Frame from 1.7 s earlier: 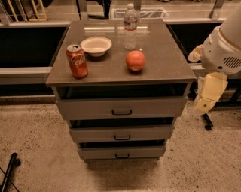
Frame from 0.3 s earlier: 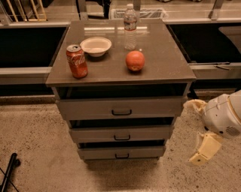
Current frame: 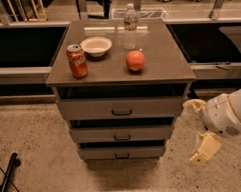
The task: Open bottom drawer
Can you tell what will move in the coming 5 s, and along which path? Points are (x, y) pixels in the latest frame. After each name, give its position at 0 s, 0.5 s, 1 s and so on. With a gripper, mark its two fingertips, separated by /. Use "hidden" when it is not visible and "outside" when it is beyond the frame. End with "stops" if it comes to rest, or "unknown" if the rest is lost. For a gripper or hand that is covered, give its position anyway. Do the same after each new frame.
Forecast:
white gripper with yellow fingers: (183, 105)/(186, 164) (173, 116)/(177, 171) (170, 119)/(174, 173) (169, 118)/(172, 171) (164, 129)/(167, 178) (160, 131)/(164, 177) (152, 131)/(158, 173) (143, 134)/(152, 172) (140, 144)/(149, 177) (141, 146)/(150, 179) (142, 148)/(150, 182)

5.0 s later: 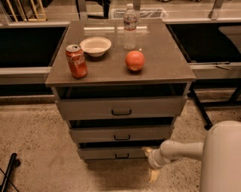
white gripper with yellow fingers: (142, 148)/(150, 182) (145, 146)/(152, 178) (148, 143)/(153, 175) (150, 141)/(154, 172) (151, 141)/(153, 170) (152, 141)/(153, 169) (151, 143)/(152, 165) (150, 145)/(150, 160) (149, 148)/(150, 155) (149, 148)/(150, 157) (149, 148)/(150, 160)

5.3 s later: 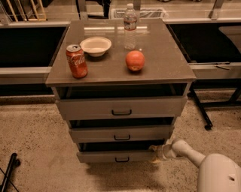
grey drawer with black handle: (122, 153) (122, 154) (122, 154) (122, 156) (122, 161) (122, 162) (122, 162) (122, 162) (122, 162) (123, 165) (123, 168)
white gripper with yellow fingers: (149, 148)/(150, 161) (149, 149)/(150, 165) (149, 150)/(150, 168) (149, 155)/(150, 171) (149, 166)/(150, 174) (149, 160)/(152, 178) (149, 152)/(156, 185) (149, 154)/(155, 188) (148, 158)/(155, 190) (148, 168)/(153, 190) (148, 177)/(151, 188)

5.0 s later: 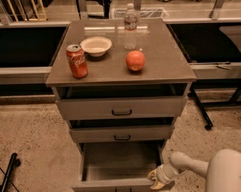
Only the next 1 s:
white gripper with yellow fingers: (148, 177)/(151, 188) (149, 178)/(151, 187) (148, 174)/(150, 180)

